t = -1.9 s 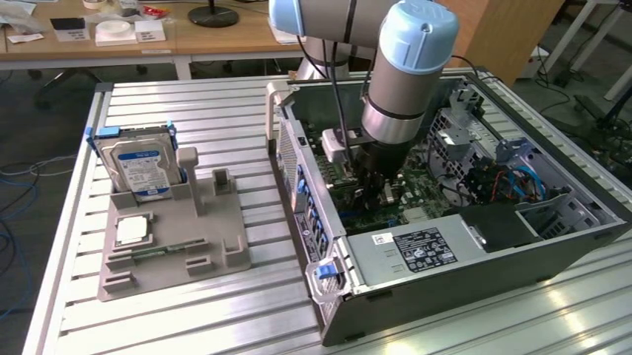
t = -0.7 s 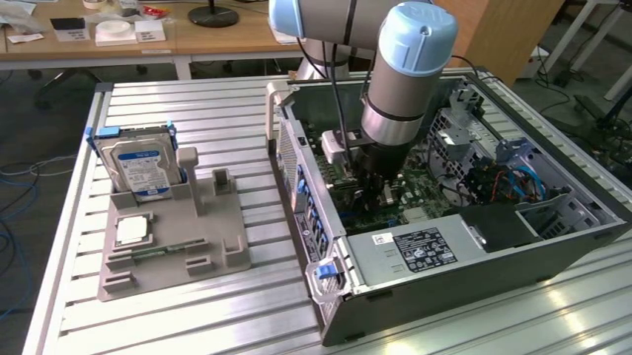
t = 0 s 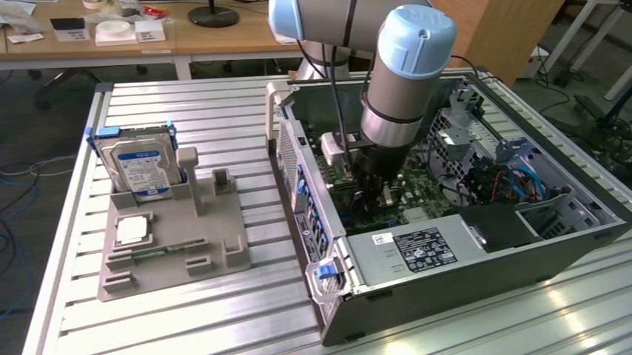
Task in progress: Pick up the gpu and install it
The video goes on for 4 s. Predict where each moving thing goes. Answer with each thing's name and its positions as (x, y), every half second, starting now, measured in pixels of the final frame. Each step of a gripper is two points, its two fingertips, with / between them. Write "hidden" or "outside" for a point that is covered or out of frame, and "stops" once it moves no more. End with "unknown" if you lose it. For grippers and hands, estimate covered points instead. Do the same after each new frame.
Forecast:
gripper: (360, 206)/(363, 214) (359, 207)/(363, 215) (359, 205)/(363, 214) (361, 199)/(366, 210) (364, 191)/(369, 203) (366, 183)/(372, 195) (367, 180)/(373, 192) (369, 183)/(371, 188) (370, 185)/(370, 186)

